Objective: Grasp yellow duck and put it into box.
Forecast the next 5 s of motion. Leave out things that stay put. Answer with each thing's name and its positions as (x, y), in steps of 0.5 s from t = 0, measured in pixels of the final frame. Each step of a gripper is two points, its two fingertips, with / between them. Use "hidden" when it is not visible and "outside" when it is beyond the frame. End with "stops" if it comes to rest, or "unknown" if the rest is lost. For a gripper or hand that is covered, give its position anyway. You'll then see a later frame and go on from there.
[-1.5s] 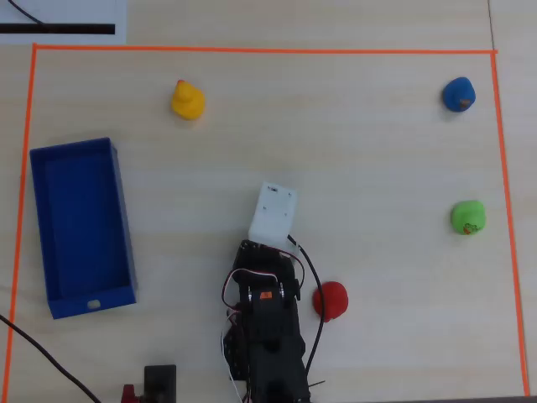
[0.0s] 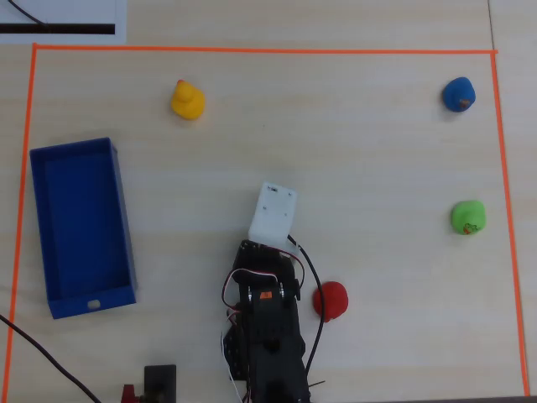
gripper: (260, 250)/(256, 248) (260, 250)/(256, 248) (260, 250)/(256, 248) (260, 250)/(256, 248) (260, 249)/(256, 248) (267, 229)/(241, 221) (228, 148)/(177, 133) (210, 123)/(159, 119) (203, 101)/(155, 103) (208, 85)/(174, 86) (226, 75)/(223, 75)

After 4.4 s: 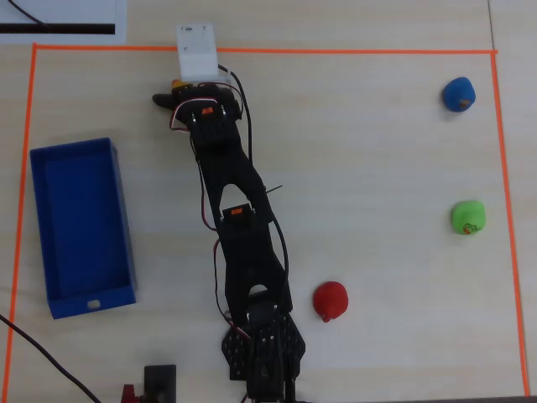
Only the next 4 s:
yellow rubber duck: (186, 98) hidden hidden hidden hidden (95, 224) (85, 217) (82, 206) (87, 196)
gripper: (205, 93)/(161, 95) (224, 80)/(221, 80) (213, 99)/(209, 97) (119, 209)/(115, 208) (66, 218)/(62, 218) (107, 196)/(69, 195) (178, 151)/(178, 151) (263, 222)/(263, 222) (264, 250)/(264, 250)

